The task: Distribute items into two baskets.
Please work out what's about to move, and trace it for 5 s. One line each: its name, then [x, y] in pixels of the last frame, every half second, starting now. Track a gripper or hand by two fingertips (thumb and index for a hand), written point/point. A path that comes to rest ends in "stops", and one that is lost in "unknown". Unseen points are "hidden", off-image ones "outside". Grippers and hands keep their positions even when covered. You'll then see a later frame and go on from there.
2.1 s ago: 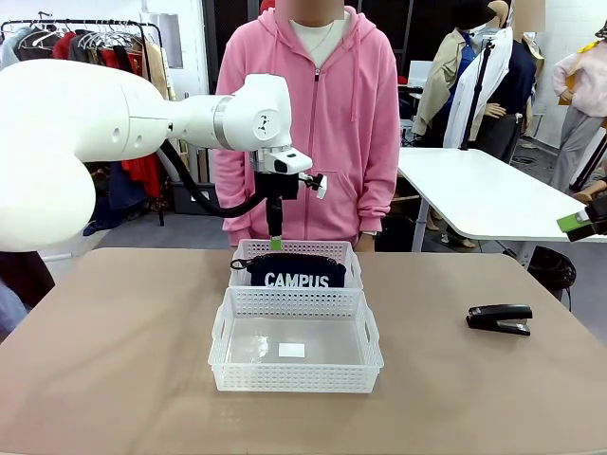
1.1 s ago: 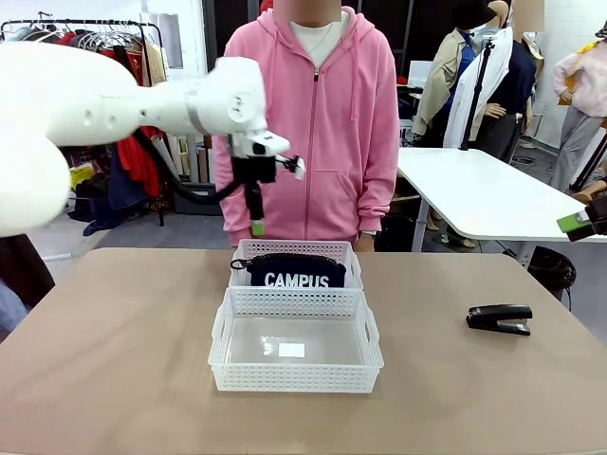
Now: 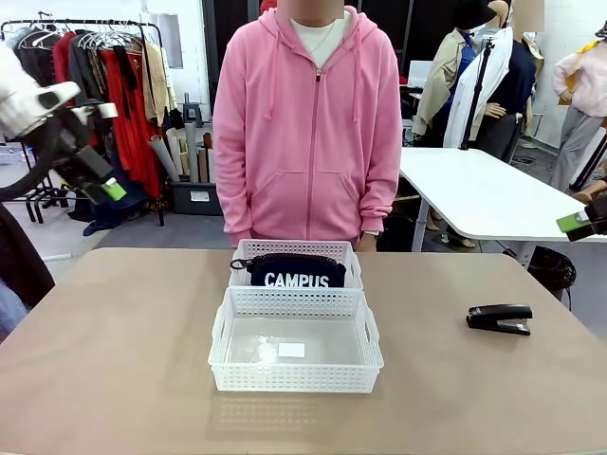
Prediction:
hand on the right: [356, 259]/[362, 271] [347, 244]/[355, 254] [344, 183]/[344, 193] [401, 194]/[425, 202] [424, 228]/[462, 242] [418, 234]/[457, 250] [414, 234]/[456, 248] [417, 236]/[459, 251] [417, 237]/[457, 252] [418, 240]/[456, 256] [420, 243]/[458, 261]
robot's left gripper: [124, 197]/[107, 198] [71, 197]/[54, 205] [53, 190]/[44, 198] [60, 219]/[49, 226] stops
robot's right gripper: [568, 237]/[559, 227] [568, 237]/[559, 227] [568, 237]/[559, 227] [568, 237]/[559, 227] [568, 237]/[559, 227] [568, 237]/[559, 227] [568, 237]/[559, 227] [545, 224]/[536, 216] [531, 230]/[530, 241] [518, 233]/[528, 256] [514, 257]/[531, 284]

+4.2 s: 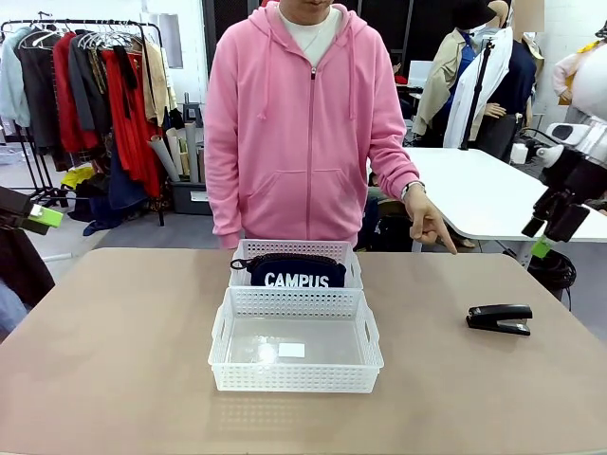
hand on the right: [416, 238]/[455, 253] [419, 241]/[457, 258] [421, 244]/[459, 262] [422, 246]/[461, 264] [422, 246]/[460, 266] [421, 246]/[459, 266] [421, 248]/[458, 267] [419, 249]/[455, 268] [382, 230]/[384, 248] [366, 257]/[372, 269] [359, 259]/[365, 271]
robot's right gripper: [528, 236]/[535, 253] [517, 242]/[532, 268] [510, 267]/[528, 293] [506, 279]/[523, 304] [502, 292]/[518, 317] [499, 299]/[515, 322] [497, 305]/[513, 328] [497, 306]/[513, 329] [495, 311]/[510, 333] [496, 320]/[505, 332] [498, 322]/[503, 330]

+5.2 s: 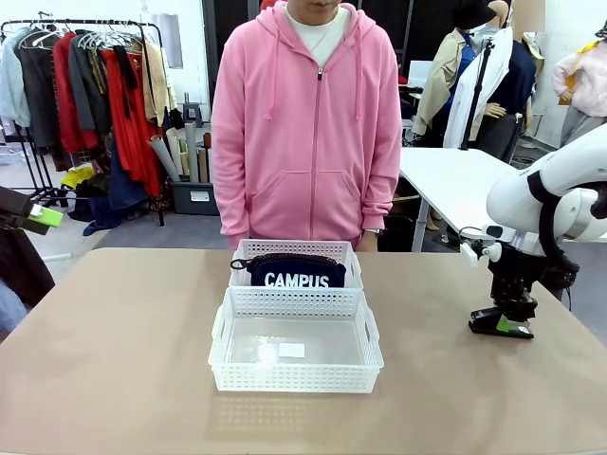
black stapler: [502, 323] [503, 318] [511, 290] [523, 235] [521, 221] [521, 213] [521, 213] [520, 213] [517, 214] [514, 214] [491, 221]
hand on the left: outside outside outside outside outside outside [285, 234]/[274, 253] [300, 232]/[283, 263] [299, 235]/[283, 266] [299, 238]/[283, 270] [298, 240]/[282, 271]
robot's right gripper: [498, 322]/[502, 330] [498, 323]/[503, 330] [507, 290]/[509, 296] [518, 235]/[518, 240] [516, 214]/[516, 219] [516, 215]/[516, 220] [516, 215]/[516, 220] [516, 215]/[516, 220] [516, 215]/[516, 220] [516, 215]/[516, 221] [489, 221]/[490, 228]

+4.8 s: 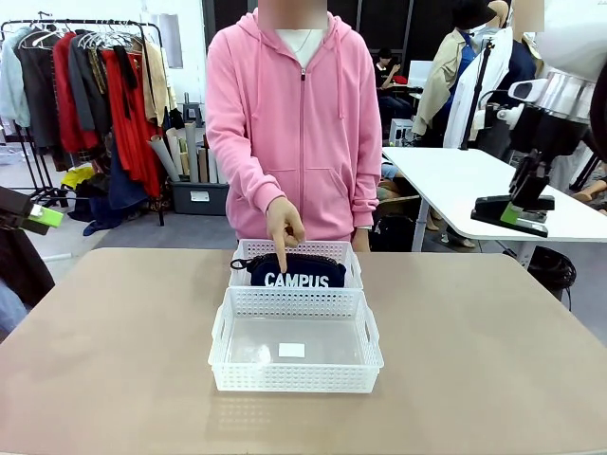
black stapler: [512, 214] [460, 232] [399, 248] [351, 264] [314, 281] [311, 299] [307, 317] [305, 331] [305, 340] [304, 346] [304, 347]
hand on the left: [299, 240]/[284, 272] [297, 239]/[280, 270] [295, 241]/[277, 272] [293, 242]/[275, 273] [292, 240]/[274, 270] [290, 228]/[276, 249] [287, 216]/[279, 228] [273, 233]/[267, 241] outside outside outside
robot's right gripper: [506, 217]/[506, 222] [456, 235]/[458, 243] [393, 252]/[394, 261] [333, 270]/[334, 279] [308, 286]/[309, 297] [303, 300]/[304, 311] [304, 324]/[304, 335] [302, 340]/[303, 351] [303, 347]/[304, 358] [302, 350]/[303, 361] [302, 343]/[303, 363]

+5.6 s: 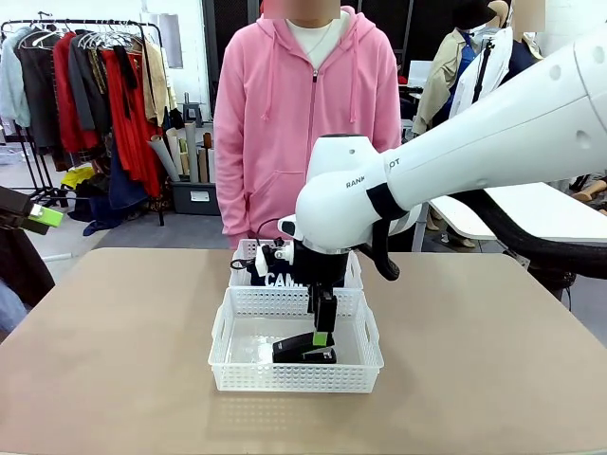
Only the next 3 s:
robot's right gripper: [313, 317]/[317, 348] [314, 318]/[318, 349] [314, 318]/[318, 349] [321, 309]/[322, 339] [396, 248]/[381, 260] [484, 238]/[465, 231] [540, 241]/[528, 226]

